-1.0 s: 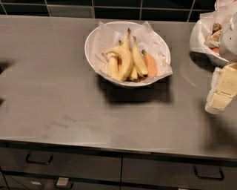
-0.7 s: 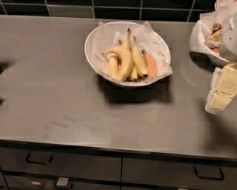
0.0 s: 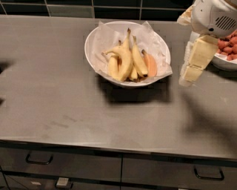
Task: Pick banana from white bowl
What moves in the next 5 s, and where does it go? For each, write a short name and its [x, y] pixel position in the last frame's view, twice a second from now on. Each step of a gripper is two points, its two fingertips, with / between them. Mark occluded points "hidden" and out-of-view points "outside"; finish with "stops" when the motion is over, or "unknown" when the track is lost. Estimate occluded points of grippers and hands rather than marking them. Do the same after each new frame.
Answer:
robot gripper: [184, 84]/[178, 22] [171, 82]/[161, 24] [147, 79]/[128, 29] [145, 78]/[126, 28] [143, 75]/[123, 26] [137, 69]/[111, 23] [139, 71]/[114, 23] [138, 77]/[113, 30] [137, 79]/[111, 32] [133, 79]/[108, 34] [132, 81]/[106, 38]

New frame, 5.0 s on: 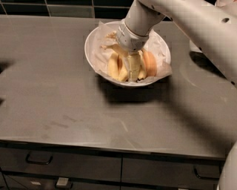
curved yellow banana: [121, 60] [121, 61] [120, 61] [119, 58] [117, 55] [118, 49] [124, 37] [128, 27] [128, 23] [128, 30] [127, 35]
robot gripper: [132, 81]/[106, 38] [132, 81]/[106, 40] [130, 81]/[106, 45] [125, 77]/[107, 49] [120, 73]/[108, 54] [117, 66]/[111, 53] [120, 54]/[116, 42] [121, 44]/[120, 32] [117, 41]/[118, 27] [114, 47]/[117, 33] [113, 52]/[115, 37]

